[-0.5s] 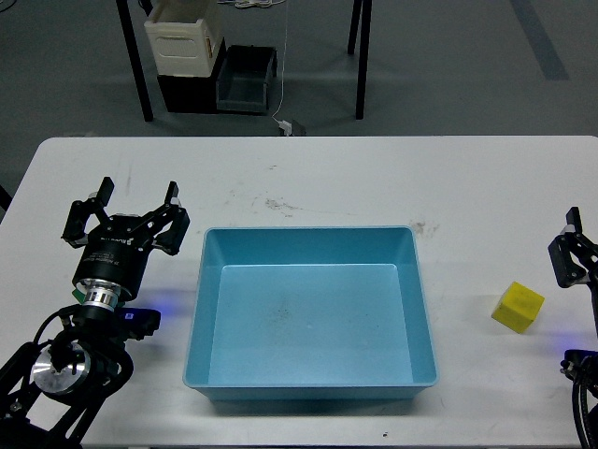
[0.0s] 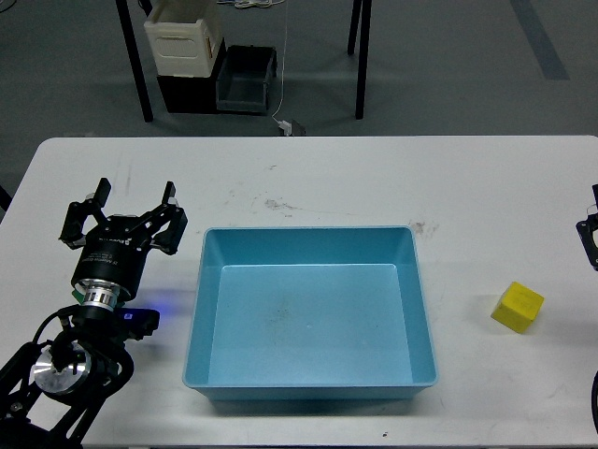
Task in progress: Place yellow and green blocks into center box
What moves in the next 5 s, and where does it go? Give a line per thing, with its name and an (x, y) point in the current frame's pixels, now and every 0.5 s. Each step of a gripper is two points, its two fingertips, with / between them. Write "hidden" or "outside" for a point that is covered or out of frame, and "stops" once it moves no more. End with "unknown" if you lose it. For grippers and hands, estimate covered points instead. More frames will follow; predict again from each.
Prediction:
yellow block: (518, 307) (518, 307) (518, 307) (518, 307) (517, 308) (516, 309) (504, 267) (355, 221) (323, 295) (323, 332) (323, 332)
left gripper: (105, 180)/(170, 183) (102, 180)/(167, 183) (99, 181)/(165, 183) (101, 182)/(166, 184) (102, 185)/(167, 187) (103, 188)/(167, 189) (101, 187)/(166, 189) (74, 177)/(141, 185) (21, 140)/(49, 150) outside (17, 109)/(73, 105)
right gripper: (596, 186)/(596, 181) (552, 220)/(564, 198) (507, 253)/(530, 215) (479, 303)/(499, 253) (493, 315)/(511, 271) (507, 326)/(522, 288) (497, 284)/(514, 251) (353, 244)/(362, 201) (322, 309)/(332, 276) (301, 282)/(321, 250) (308, 173)/(343, 136)

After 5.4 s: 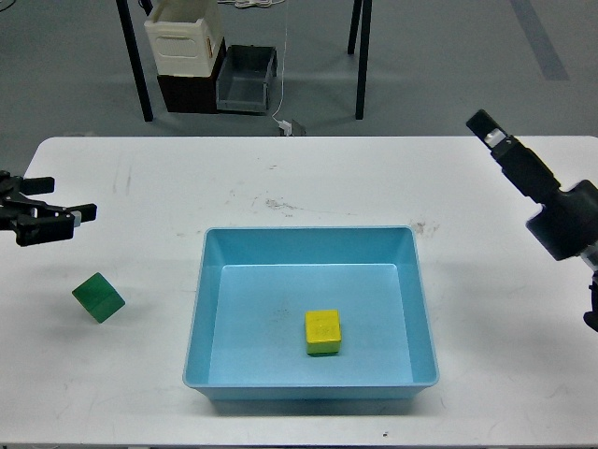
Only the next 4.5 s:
green block: (98, 297) (98, 297) (98, 297) (98, 297) (105, 306) (185, 160) (230, 215) (275, 273) (290, 299) (290, 300)
left gripper: (52, 184)/(94, 212) (66, 232)/(101, 273) (82, 253)/(115, 292) (98, 270)/(127, 309) (104, 288)/(118, 313) (176, 144)/(193, 162) (226, 195)/(241, 222) (275, 251)/(289, 285) (226, 204)/(256, 246) (110, 120)/(172, 157)
right gripper: (477, 119)/(533, 98) (583, 184)/(596, 164) outside outside outside outside outside (586, 218)/(596, 199) (559, 214)/(596, 195) (525, 205)/(592, 187)

